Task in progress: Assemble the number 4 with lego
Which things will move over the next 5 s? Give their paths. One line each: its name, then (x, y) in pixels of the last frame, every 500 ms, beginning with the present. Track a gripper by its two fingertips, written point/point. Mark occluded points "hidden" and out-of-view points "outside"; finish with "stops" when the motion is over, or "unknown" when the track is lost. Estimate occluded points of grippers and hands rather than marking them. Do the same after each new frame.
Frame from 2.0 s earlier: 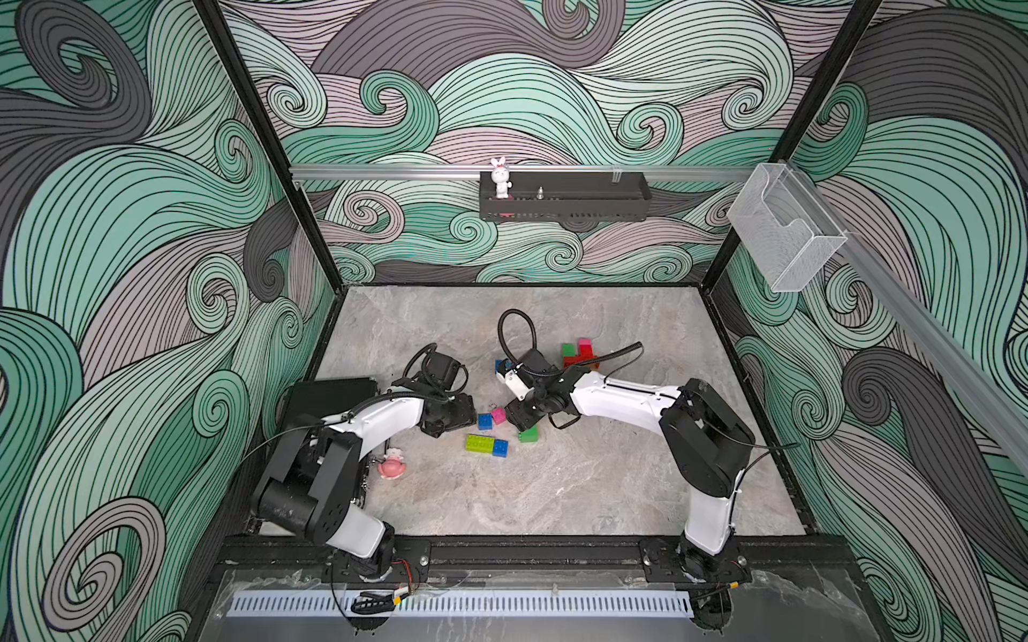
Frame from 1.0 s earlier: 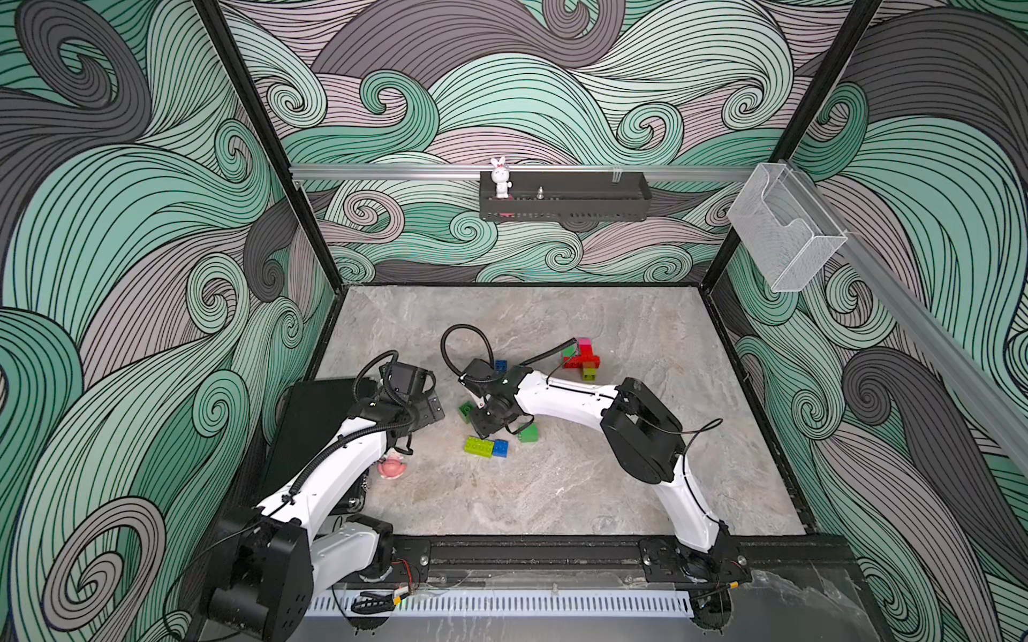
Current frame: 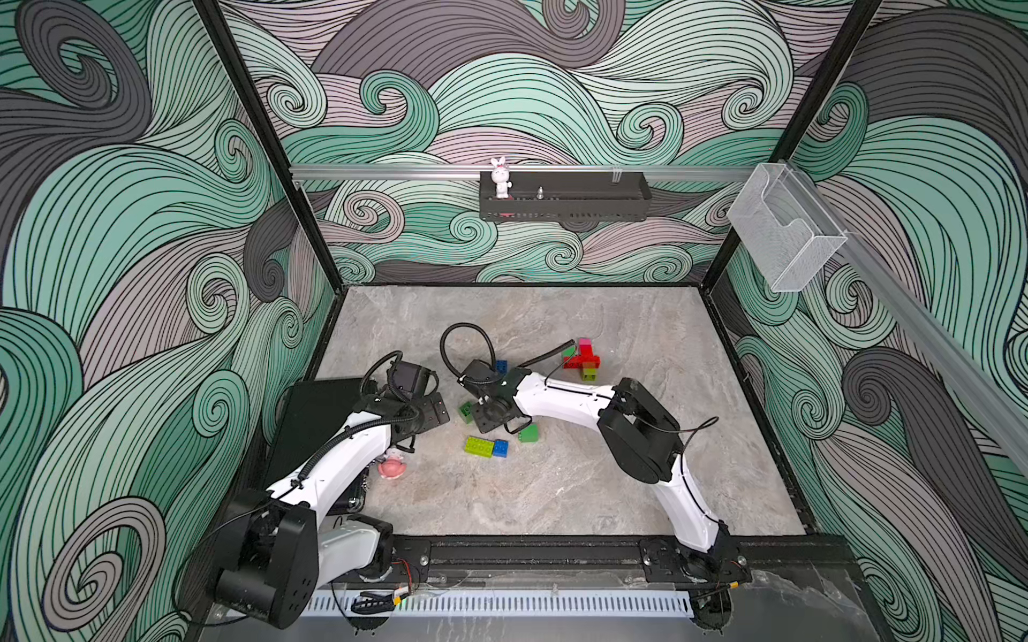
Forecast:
robot's right gripper: (483, 420)/(495, 414) (486, 402)/(497, 395) (489, 409)/(496, 400) (489, 404)/(495, 394) (491, 404)/(497, 394) (493, 402)/(499, 392) (493, 402)/(499, 393) (502, 403)/(510, 395) (568, 404)/(580, 402) (560, 408)/(578, 405) (534, 439)/(552, 424)

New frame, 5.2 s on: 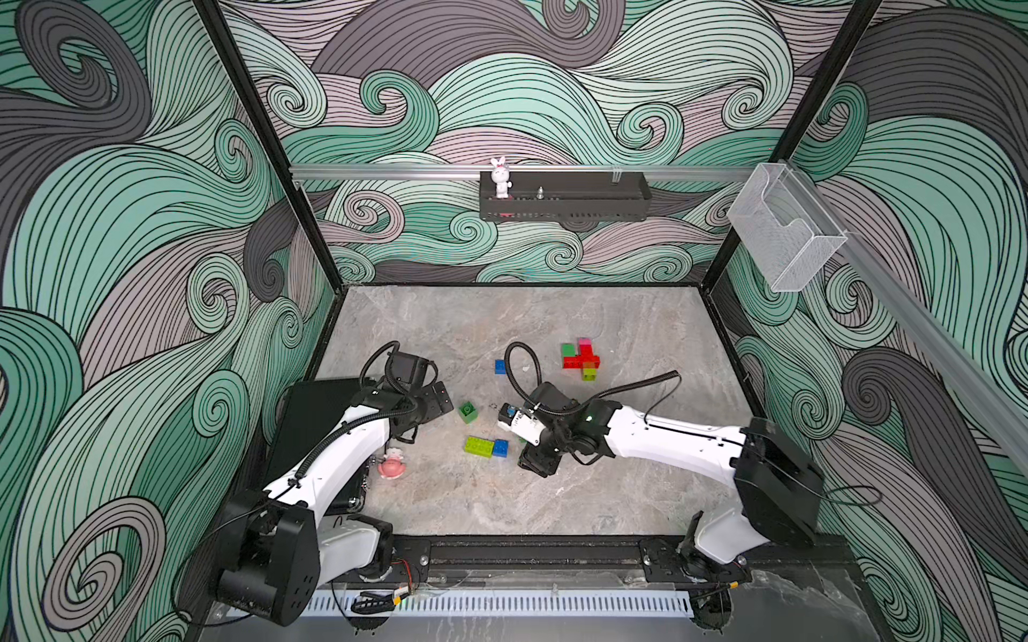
small blue brick: (500, 448) (500, 448) hidden hidden hidden hidden (562, 397) (589, 399) (579, 404) stops
robot's left gripper: (408, 419)/(445, 401) (391, 429)/(428, 405) (389, 430)/(426, 406) (388, 431)/(425, 408) (387, 430)/(424, 407) (391, 431)/(428, 409) (438, 410)/(475, 400) (515, 410)/(551, 411) stops
robot's right gripper: (520, 465)/(531, 443) (497, 463)/(501, 442) (492, 456)/(496, 436) (488, 454)/(490, 434) (492, 455)/(493, 439) (492, 451)/(494, 439) (564, 388)/(574, 382) (583, 409)/(593, 408) (572, 402)/(582, 402) stops

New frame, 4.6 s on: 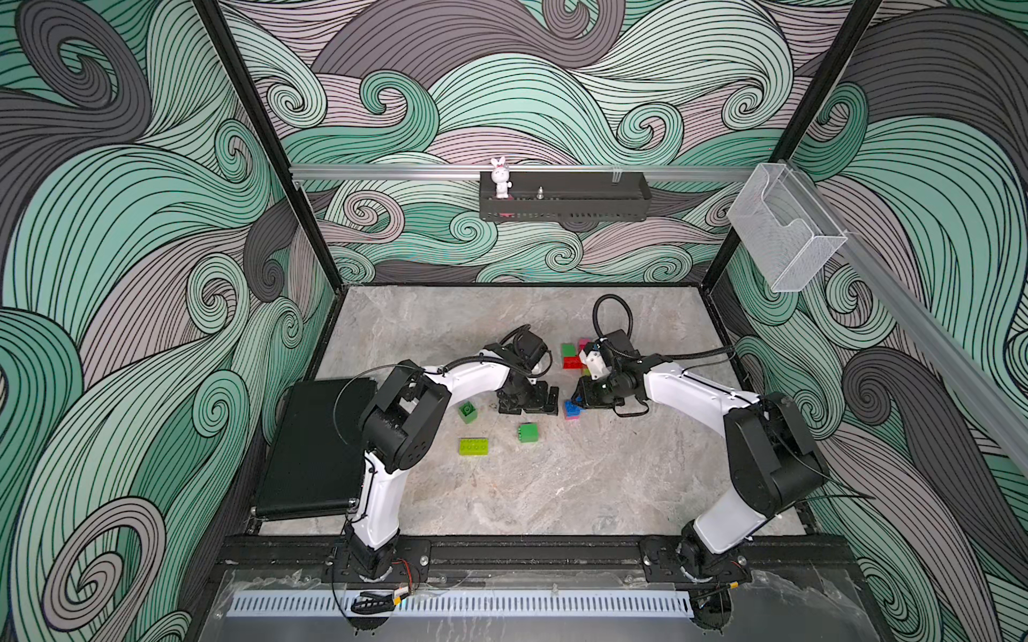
robot's left gripper: (522, 413)/(557, 413) (522, 413)/(557, 413) (522, 413)/(557, 413) (520, 413)/(555, 414) (509, 400)/(545, 403) (533, 408)/(556, 410) (547, 414)/(566, 414) (546, 416)/(565, 417) (546, 416)/(565, 417) (543, 408)/(565, 411) (482, 383)/(514, 383)

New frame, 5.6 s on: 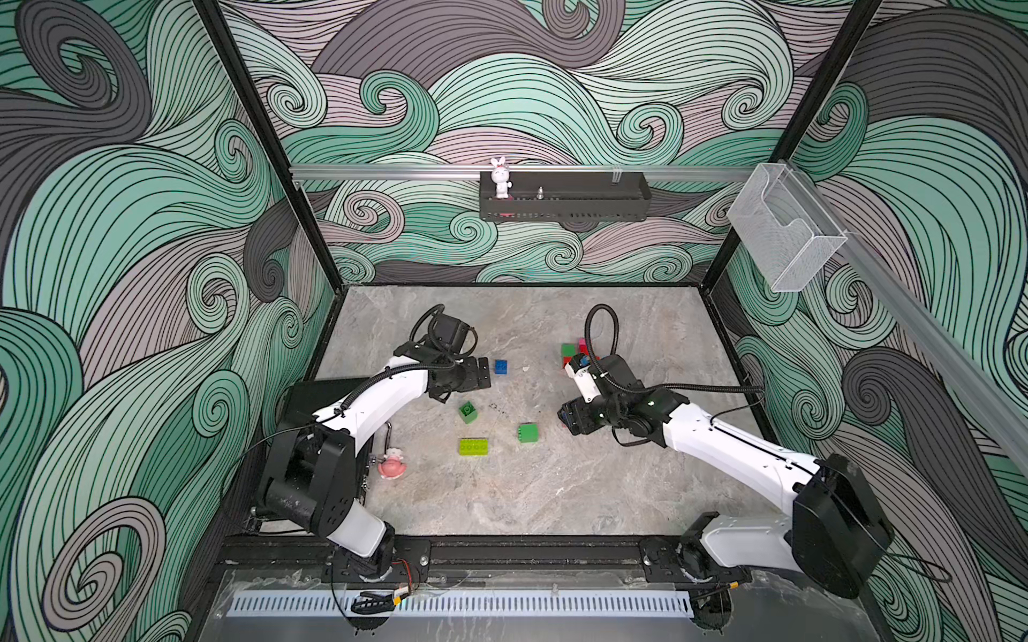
lime green long brick: (472, 446) (472, 446) (472, 446) (472, 446) (472, 446) (472, 446) (484, 440) (496, 430) (496, 429) (500, 438) (503, 437)
robot's left gripper: (450, 386)/(488, 378) (450, 388)/(487, 381) (447, 392)/(485, 385) (446, 392)/(484, 385) (452, 396)/(487, 390) (402, 421)/(439, 403) (422, 432)/(455, 414) (463, 431)/(490, 421) (486, 419)/(511, 414) (495, 435)/(519, 434) (478, 448)/(503, 457)
robot's right gripper: (558, 415)/(583, 404) (548, 456)/(572, 441) (538, 444)/(563, 427) (529, 447)/(550, 427) (519, 446)/(538, 422) (478, 466)/(482, 442) (485, 447)/(487, 429) (510, 442)/(515, 412) (538, 433)/(564, 399) (566, 417)/(602, 397) (563, 417)/(599, 397)

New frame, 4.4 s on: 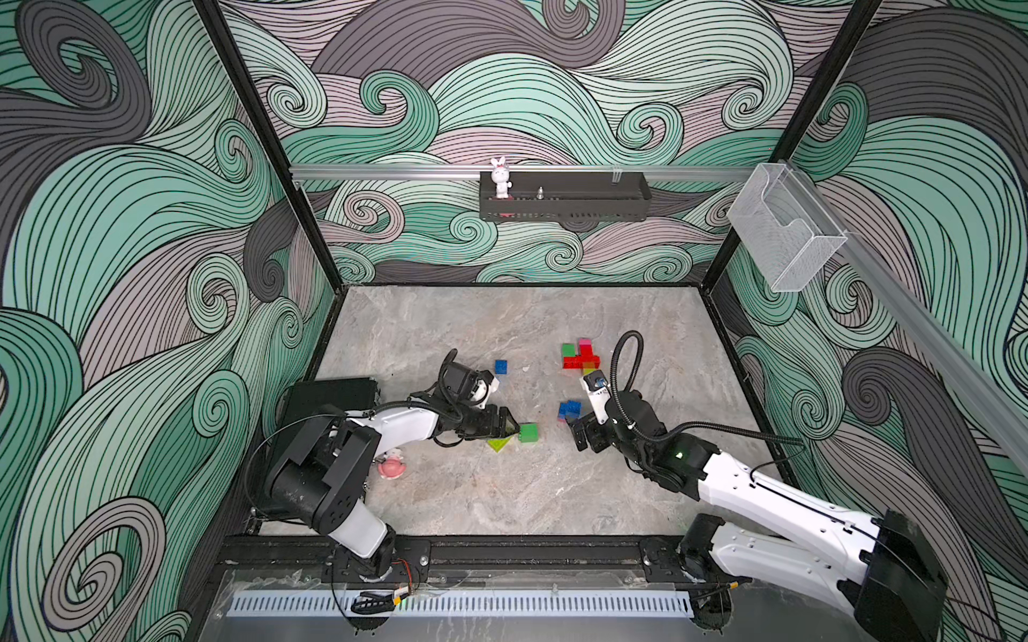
lime green long brick: (500, 438) (503, 437) (504, 437) (504, 437) hidden (514, 406) (528, 408) (547, 404) stops
robot's left gripper: (495, 431)/(519, 430) (483, 446)/(509, 454) (484, 442)/(508, 454) (492, 439)/(510, 452) (497, 439)/(507, 447) (487, 414)/(499, 420) (523, 401)/(531, 412) (542, 394)/(547, 407) stops
robot's right gripper: (566, 417)/(602, 397) (563, 417)/(599, 398) (564, 416)/(600, 396) (565, 415)/(601, 395) (568, 413)/(604, 394) (574, 432)/(608, 421) (573, 421)/(607, 414) (573, 415)/(605, 408) (583, 397)/(604, 398) (575, 396)/(584, 397) (570, 399)/(571, 400)

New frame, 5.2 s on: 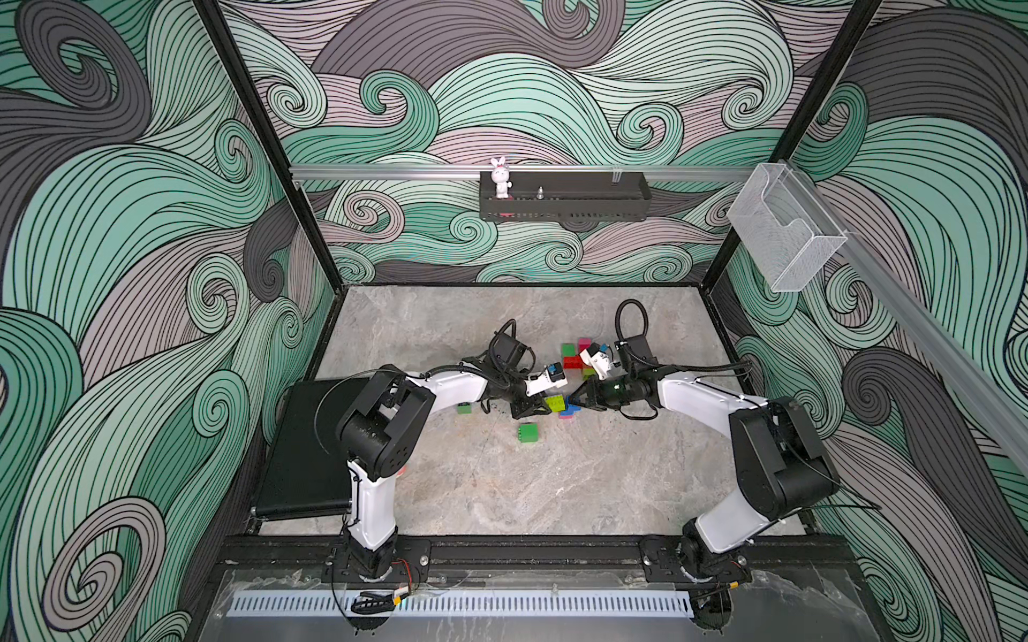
robot's left gripper: (547, 401)/(550, 412) (549, 400)/(552, 411) (551, 402)/(553, 413) (551, 402)/(553, 413) (551, 403)/(553, 414) (551, 403)/(553, 415) (551, 404)/(554, 415) (551, 404)/(553, 415) (551, 404)/(554, 416) (544, 398)/(551, 416) (504, 355)/(523, 363)

